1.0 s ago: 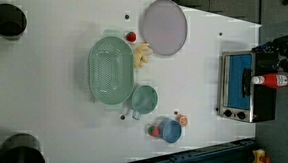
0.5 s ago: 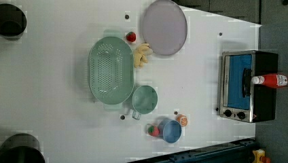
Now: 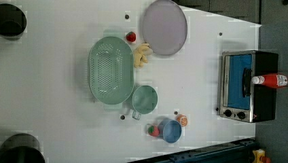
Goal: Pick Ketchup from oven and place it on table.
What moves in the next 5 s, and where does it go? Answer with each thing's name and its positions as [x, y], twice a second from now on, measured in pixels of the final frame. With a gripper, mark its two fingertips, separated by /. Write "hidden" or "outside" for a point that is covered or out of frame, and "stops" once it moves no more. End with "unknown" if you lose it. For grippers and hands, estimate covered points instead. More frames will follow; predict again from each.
red ketchup bottle: [272, 81] [272, 81] [272, 81] [272, 81] [272, 82] [272, 82] [274, 82] [284, 84] [287, 81] [271, 74] [230, 72]
black robot gripper: outside outside [284, 72]/[286, 92] [278, 74]/[279, 90] [275, 75]/[275, 92] [275, 74]/[277, 90] [277, 73]/[279, 90] outside outside outside [224, 58]/[242, 72]

